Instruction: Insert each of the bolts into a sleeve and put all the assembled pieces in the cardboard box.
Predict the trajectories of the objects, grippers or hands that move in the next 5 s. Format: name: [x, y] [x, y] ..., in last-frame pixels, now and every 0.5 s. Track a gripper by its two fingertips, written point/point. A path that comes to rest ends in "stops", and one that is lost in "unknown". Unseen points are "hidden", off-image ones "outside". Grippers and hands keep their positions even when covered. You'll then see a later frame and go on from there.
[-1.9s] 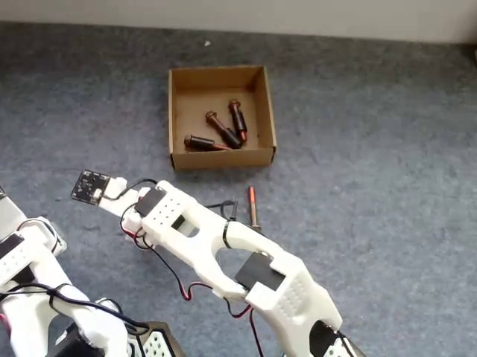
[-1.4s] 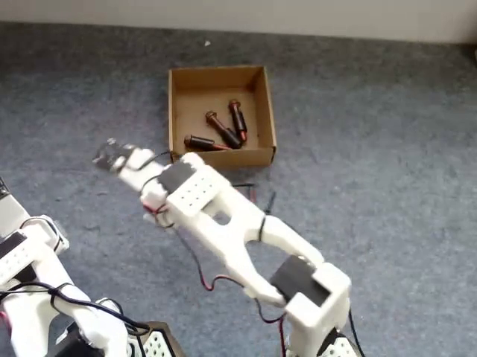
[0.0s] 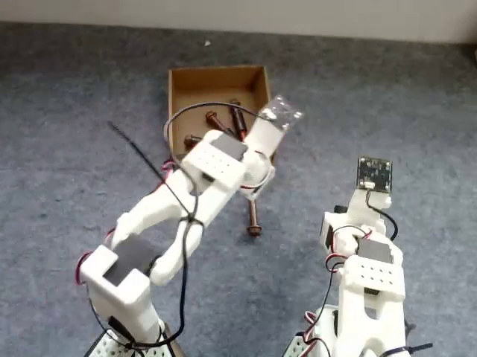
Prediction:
copper bolt: [253, 211] [245, 214] [234, 218] [234, 219] [234, 219] hidden hidden hidden hidden [198, 147] [197, 148]
black sleeve: [341, 215] [342, 213] [342, 213] [342, 213] [342, 213] [343, 214] [345, 214] [342, 215] [321, 210] [268, 198] [233, 195]
left gripper: [236, 183]/[257, 197] [226, 188]/[244, 201] [204, 184]/[220, 199] [214, 184]/[227, 203] [228, 194]/[231, 218] [233, 204]/[232, 223] [236, 215]/[232, 225] [228, 200]/[228, 210] [200, 182]/[208, 191] [190, 153]/[204, 159] [189, 145]/[205, 148]
right gripper: [333, 220]/[349, 222] [335, 219]/[350, 220] [335, 219]/[350, 220] [335, 219]/[350, 220] [335, 219]/[350, 220] [336, 219]/[352, 220] [338, 219]/[353, 221] [335, 220]/[351, 221] [313, 213]/[330, 213] [258, 200]/[277, 195] [224, 199]/[242, 189]

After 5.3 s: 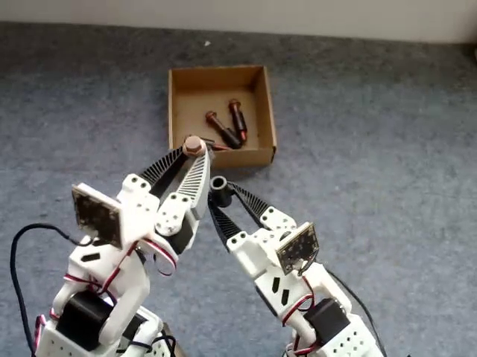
copper bolt: [195, 150] [200, 152] [207, 161] [212, 177] [256, 176] [255, 152] [242, 127] [236, 125] [238, 131] stops
black sleeve: [220, 191] [215, 199] [215, 199] [215, 199] [256, 184] [255, 156] [241, 126] [233, 122] [234, 128] stops
bolt with black sleeve: [238, 120] [238, 120] [238, 120] [238, 120] [238, 120] [238, 120] hidden [249, 118] stops
left gripper: [186, 147]/[204, 149] [191, 148]/[209, 150] [199, 157]/[218, 158] [203, 172]/[232, 176] [144, 167]/[174, 172] [121, 194]/[138, 195] [112, 205]/[124, 205] stops
right gripper: [210, 197]/[229, 184] [205, 206]/[222, 190] [206, 206]/[223, 190] [207, 205]/[224, 190] [246, 186]/[266, 183] [243, 158]/[264, 156] [231, 130]/[250, 128] [225, 115]/[246, 113] [238, 135]/[257, 133] [261, 174]/[272, 173] [287, 192]/[293, 191]

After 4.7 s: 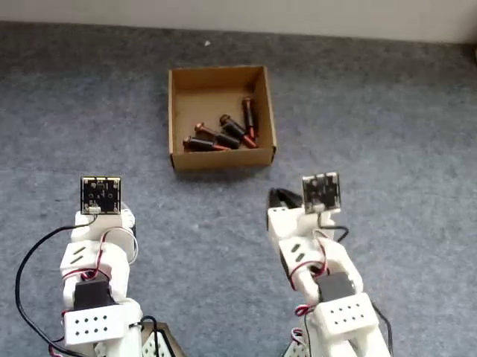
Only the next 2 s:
left gripper: [112, 205]/[124, 205] [112, 205]/[124, 205] [136, 212]/[145, 215] [151, 226]/[160, 230] [151, 226]/[160, 230]
right gripper: [272, 190]/[279, 190] [297, 193]/[303, 193] [294, 244]/[301, 243] [295, 253]/[302, 252] [295, 253]/[302, 252]

